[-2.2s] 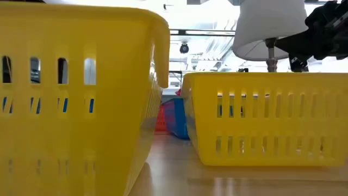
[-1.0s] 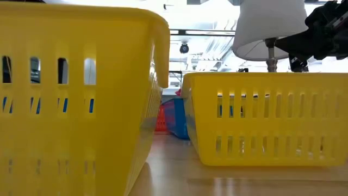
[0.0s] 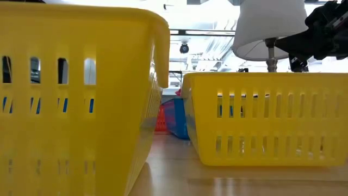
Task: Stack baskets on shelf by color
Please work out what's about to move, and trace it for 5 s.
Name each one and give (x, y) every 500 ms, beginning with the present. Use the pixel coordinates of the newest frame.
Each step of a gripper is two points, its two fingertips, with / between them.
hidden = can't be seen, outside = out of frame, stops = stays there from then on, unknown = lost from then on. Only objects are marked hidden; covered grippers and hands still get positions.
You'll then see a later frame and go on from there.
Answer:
robot's right gripper: (276, 44)/(276, 44) (276, 44)/(275, 44) (276, 44)/(275, 44) (276, 44)/(275, 44) (276, 44)/(275, 44) (276, 44)/(276, 44) (276, 44)/(276, 44) (276, 44)/(276, 44) (280, 7)/(280, 7) (272, 56)/(271, 62) (334, 87)/(343, 90)

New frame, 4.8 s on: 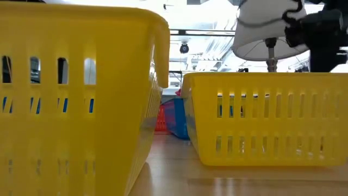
yellow slotted basket: (73, 102) (73, 102) (73, 102) (73, 102) (73, 102) (73, 102) (73, 102) (73, 102) (73, 102) (73, 102) (61, 103)
yellow slotted basket: (269, 119) (269, 119) (269, 119) (269, 119) (269, 119) (269, 119) (269, 119) (269, 119) (269, 119) (263, 118) (243, 117)
blue slotted basket: (198, 119) (198, 119) (198, 119) (198, 119) (198, 119) (198, 119) (198, 119) (198, 119) (198, 119) (198, 119) (207, 121)
robot's right gripper: (315, 78)/(320, 84) (331, 94)/(339, 95) (323, 106)/(325, 103) (320, 110)/(320, 105) (315, 102)/(314, 98) (315, 107)/(314, 103) (321, 112)/(319, 107) (320, 111)/(320, 109) (320, 110)/(320, 109) (297, 77)/(297, 77) (227, 49)/(227, 50)

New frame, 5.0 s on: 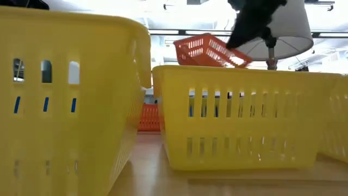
red slotted basket: (210, 54) (214, 105) stops
robot's right gripper: (227, 49)/(227, 50) (224, 81)/(224, 81) (222, 85)/(222, 85) (218, 82)/(226, 83) (190, 57)/(196, 59) (184, 73)/(185, 73) (185, 88)/(185, 88) (186, 91)/(186, 91) (192, 96)/(192, 96) (189, 76)/(189, 76) (192, 61)/(192, 61)

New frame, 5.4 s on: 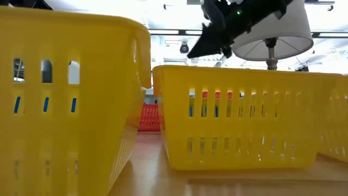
red slotted basket: (157, 118) (157, 118) (157, 117) (157, 116) (157, 115) (162, 102) (186, 85) (209, 69) (214, 66) (213, 66) (213, 73)
robot's right gripper: (188, 57)/(188, 57) (175, 91)/(182, 91) (175, 102)/(186, 102) (175, 108)/(185, 108) (180, 110)/(182, 110) (181, 72)/(181, 72) (203, 36)/(203, 36) (213, 54)/(213, 54) (213, 57)/(213, 57) stops

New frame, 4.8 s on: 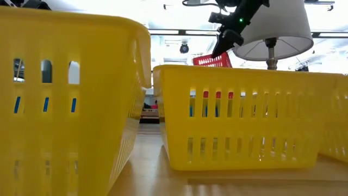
red slotted basket: (213, 66) (214, 82) (215, 97) (215, 100) stops
robot's left gripper: (80, 27)/(80, 27) (80, 27)/(80, 27) (81, 27)/(81, 27) (82, 27)/(81, 27) (82, 27)/(81, 27) (82, 27)/(81, 27) (82, 27)/(81, 27) (76, 23)/(76, 23) (87, 15)/(87, 14) (93, 54)/(97, 49) (73, 95)/(79, 95)
robot's right gripper: (213, 57)/(213, 57) (214, 58)/(214, 56) (218, 64)/(218, 64) (219, 93)/(219, 93) (212, 94)/(212, 94) (213, 93)/(213, 93) (208, 90)/(208, 90) (222, 83)/(222, 83) (240, 70)/(240, 70) (240, 62)/(240, 62) (240, 62)/(240, 62)

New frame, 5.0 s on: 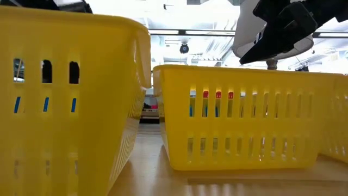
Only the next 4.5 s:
red slotted basket: hidden hidden hidden hidden hidden (198, 39) (211, 54) (215, 62) stops
robot's left gripper: (73, 95)/(79, 95) (71, 105)/(78, 107) (75, 107)/(76, 108) (100, 43)/(100, 42) (145, 12)/(145, 12) (195, 24)/(195, 24) (203, 38)/(203, 38) (211, 49)/(211, 49) (211, 49)/(211, 49) (214, 55)/(214, 56)
robot's right gripper: (240, 62)/(240, 62) (240, 62)/(240, 62) (240, 62)/(240, 62) (239, 60)/(239, 60) (235, 10)/(235, 10) outside outside outside stops

